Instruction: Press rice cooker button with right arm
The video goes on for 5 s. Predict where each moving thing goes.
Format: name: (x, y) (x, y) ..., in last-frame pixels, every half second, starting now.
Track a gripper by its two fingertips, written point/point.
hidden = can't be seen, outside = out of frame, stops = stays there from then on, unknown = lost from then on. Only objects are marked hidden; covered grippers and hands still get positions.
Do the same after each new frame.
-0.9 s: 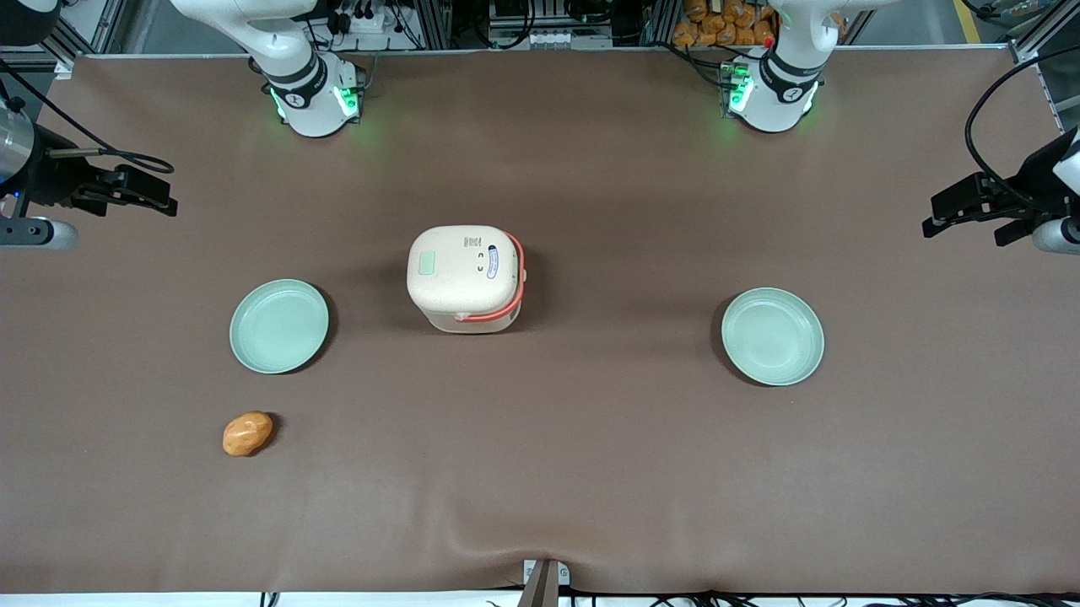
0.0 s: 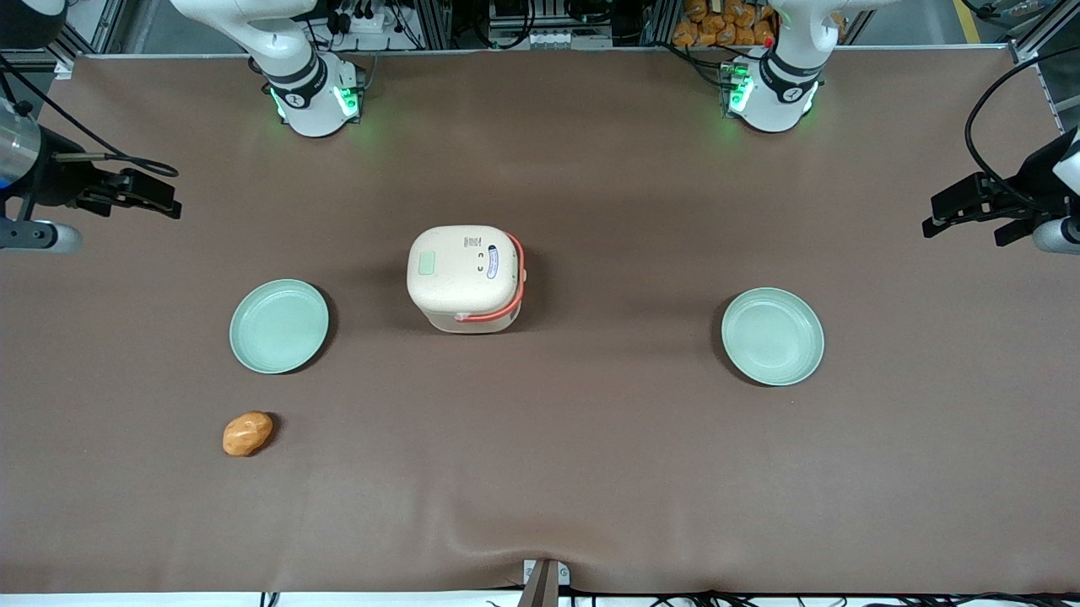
cream rice cooker lid: (462, 266) (462, 266) (462, 266) (462, 266) (462, 266) (462, 266) (462, 266) (462, 266) (462, 266) (464, 264) (483, 249)
gripper: (113, 210)/(178, 211) (179, 215)/(245, 209) (309, 238)/(359, 232) (380, 265)/(384, 264) (400, 264)/(402, 264) (419, 255)/(421, 255) (422, 260)/(424, 259) (424, 262)/(426, 261) (424, 262)/(427, 262) (423, 261)/(427, 260) (411, 239)/(420, 237)

